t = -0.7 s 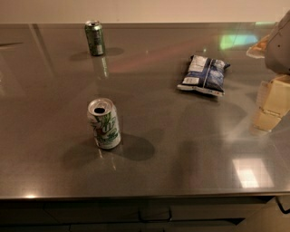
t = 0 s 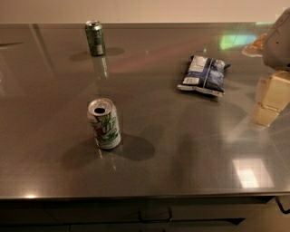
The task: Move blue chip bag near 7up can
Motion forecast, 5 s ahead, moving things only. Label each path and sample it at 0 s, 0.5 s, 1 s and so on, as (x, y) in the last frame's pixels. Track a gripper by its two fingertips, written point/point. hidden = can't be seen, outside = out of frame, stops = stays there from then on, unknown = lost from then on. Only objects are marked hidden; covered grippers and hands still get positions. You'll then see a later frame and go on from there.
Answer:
blue chip bag: (204, 76) (204, 76) (204, 76) (204, 76) (204, 76) (204, 76) (204, 76) (201, 76) (200, 76) (197, 77) (187, 81)
robot gripper: (255, 127)/(244, 53) (239, 113)/(237, 46) (223, 98)/(230, 40) (212, 93)/(222, 49) (200, 88)/(214, 58) (191, 85)/(207, 66) (187, 87)/(203, 69) (188, 87)/(200, 73) (194, 85)/(200, 77) (195, 85)/(198, 79) (187, 87)/(190, 82)

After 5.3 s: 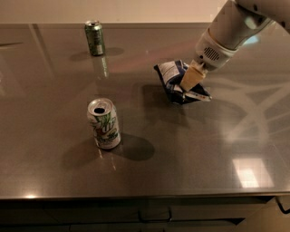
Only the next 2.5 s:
blue chip bag: (180, 83) (170, 93) (160, 102) (153, 111) (149, 121) (147, 128)
robot gripper: (182, 89)/(185, 84) (174, 99)/(177, 94) (166, 109)/(169, 103) (159, 118)/(162, 112) (154, 125)/(157, 117) (150, 130)/(153, 120)

